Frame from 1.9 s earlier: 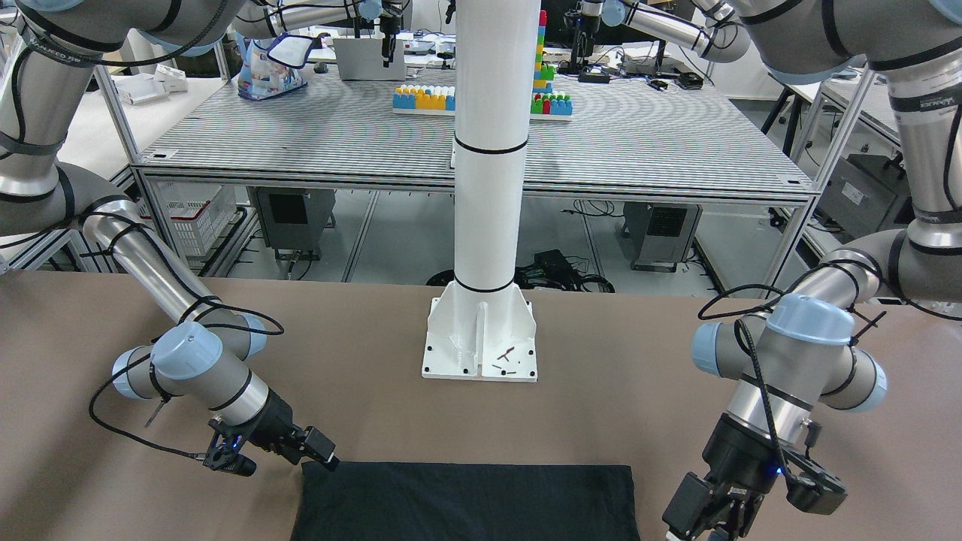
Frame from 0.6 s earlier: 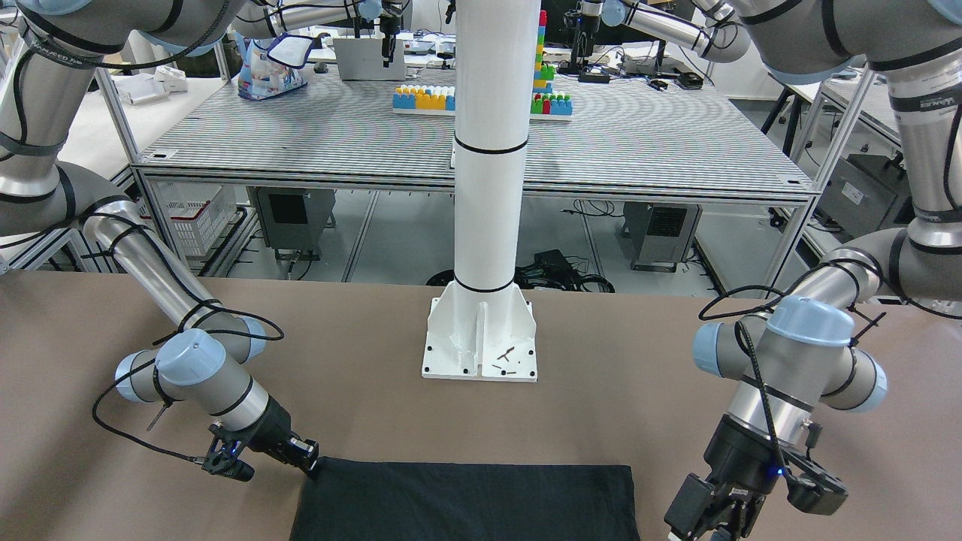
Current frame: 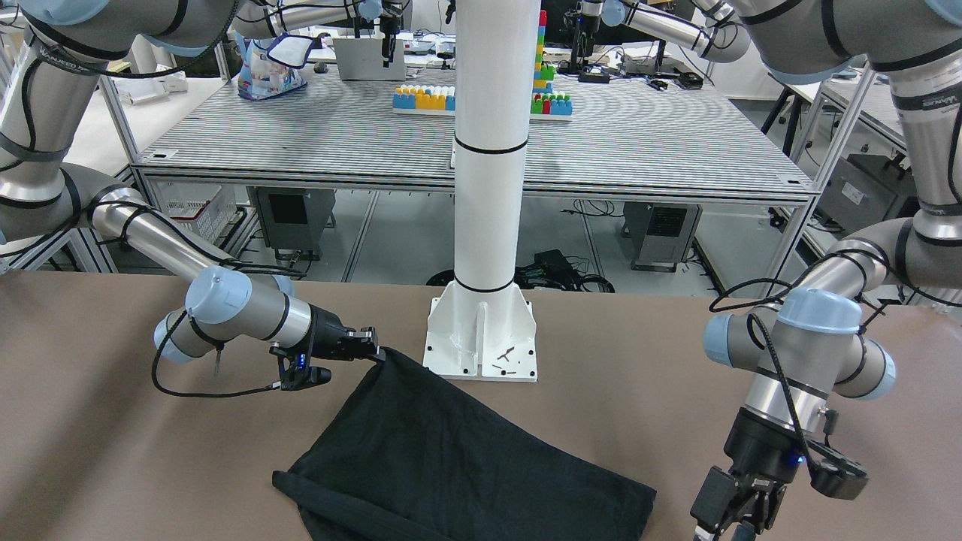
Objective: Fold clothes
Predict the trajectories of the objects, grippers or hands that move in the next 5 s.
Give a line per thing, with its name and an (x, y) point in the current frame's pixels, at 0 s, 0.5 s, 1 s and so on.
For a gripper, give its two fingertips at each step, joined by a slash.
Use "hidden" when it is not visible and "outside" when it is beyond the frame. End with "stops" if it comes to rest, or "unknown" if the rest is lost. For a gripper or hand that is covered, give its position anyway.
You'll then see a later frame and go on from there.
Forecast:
left gripper: (385, 355)/(383, 359) (406, 325)/(405, 333) (394, 341)/(377, 352) (374, 368)/(338, 382) (364, 376)/(327, 391) (354, 383)/(318, 397) (350, 387)/(313, 400) (349, 387)/(312, 401) (346, 389)/(309, 402) (343, 391)/(306, 404) (339, 392)/(303, 406)
right gripper: (697, 539)/(738, 539) (708, 539)/(747, 539) (673, 515)/(712, 516) (627, 483)/(666, 486) (627, 479)/(665, 483) (631, 477)/(668, 481) (626, 481)/(661, 484) (614, 490)/(648, 488) (606, 504)/(633, 502) (601, 521)/(618, 521) (595, 537)/(604, 538)

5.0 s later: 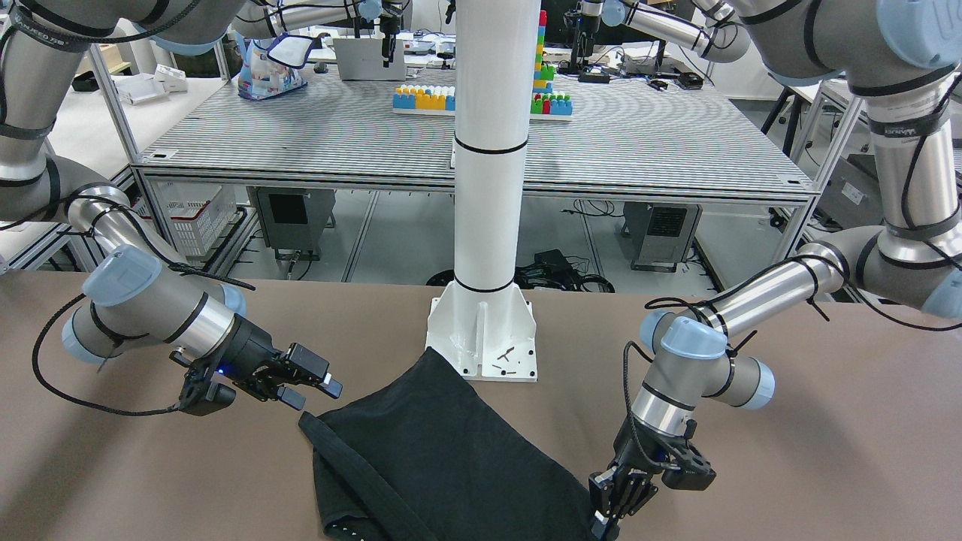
black garment: (440, 467) (440, 475) (439, 481) (441, 483) stops
left gripper: (340, 392)/(304, 406) (335, 395)/(298, 409) (330, 402)/(292, 416) (325, 436)/(277, 452) (319, 470)/(262, 488) (315, 504)/(249, 523) (349, 524)/(285, 533) (379, 539)/(316, 539) outside outside outside

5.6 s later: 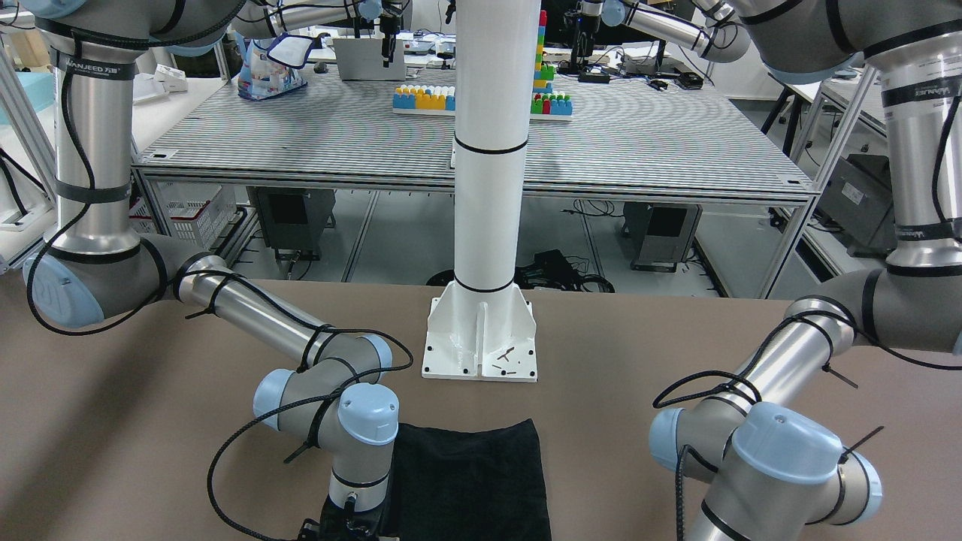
black garment: (445, 487) (445, 487) (445, 487) (445, 487) (445, 487) (444, 487) (429, 488) (416, 488) stops

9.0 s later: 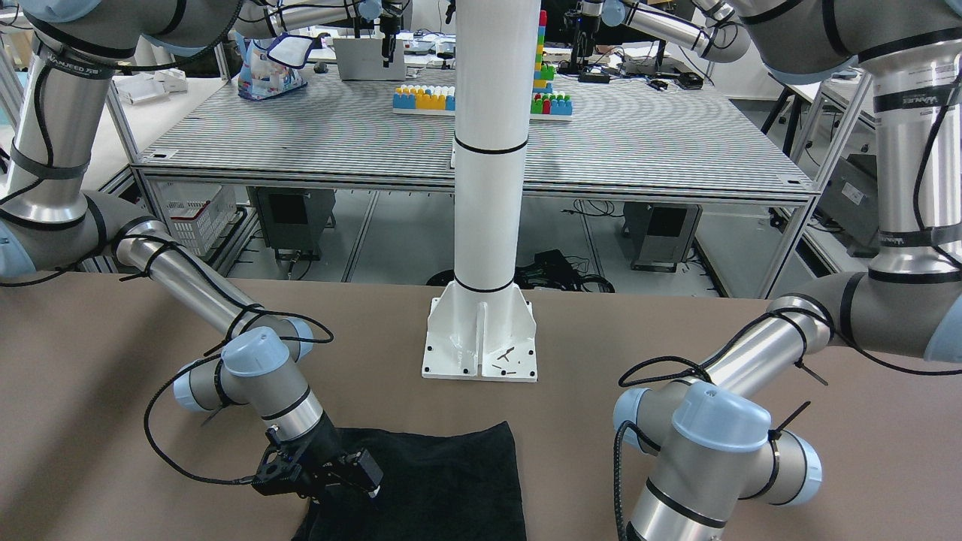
black garment: (416, 488) (416, 488) (416, 488) (416, 488) (416, 488) (417, 488) (425, 490) (434, 491) (438, 491) stops
left gripper: (373, 499)/(326, 509) (369, 490)/(325, 498) (364, 482)/(323, 487) (361, 474)/(322, 477) (363, 468)/(327, 470) (365, 461)/(333, 464) (372, 463)/(351, 465) (378, 464)/(369, 466) (386, 458)/(378, 460) (393, 451)/(386, 453) (397, 447)/(390, 449)
right gripper: outside outside outside outside outside outside outside outside outside (486, 538)/(537, 539) (494, 512)/(542, 515)

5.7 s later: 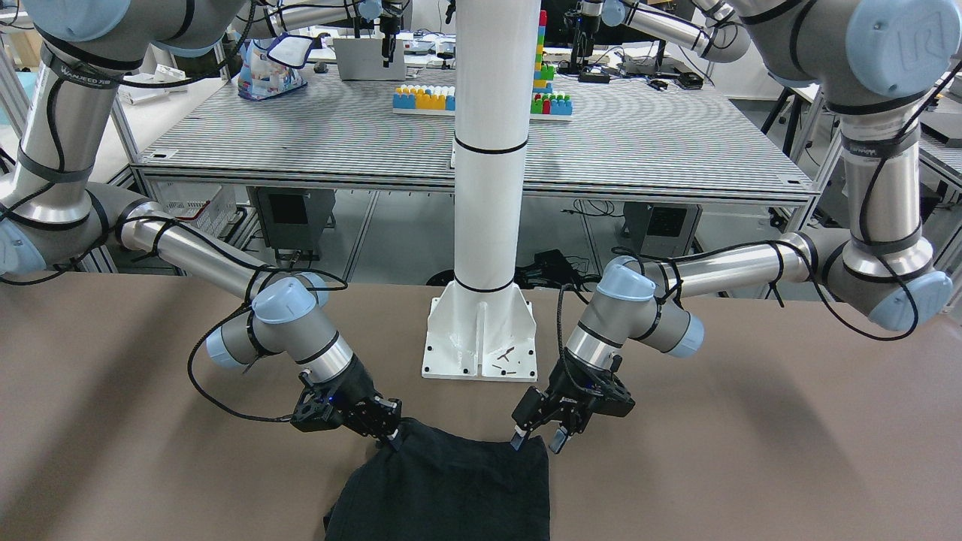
black garment: (445, 491) (445, 491) (445, 491) (445, 491) (445, 490) (446, 485) (449, 477) (452, 468) (449, 470) (436, 487) (432, 502)
left gripper: (397, 446)/(391, 448) (397, 446)/(391, 447) (397, 445)/(391, 446) (396, 444)/(390, 446) (396, 444)/(390, 445) (395, 437)/(389, 438) (395, 424)/(389, 426) (395, 412)/(389, 413) (390, 415)/(384, 417) (378, 442)/(372, 443) (371, 474)/(364, 475)
right gripper: (514, 448)/(555, 451) (513, 443)/(552, 444) (515, 439)/(549, 439) (521, 438)/(544, 438) (527, 438)/(539, 438) (531, 430)/(537, 430) (532, 416)/(538, 417) (533, 402)/(539, 403) (531, 418)/(538, 419) (526, 473)/(533, 475) (530, 509)/(538, 511)

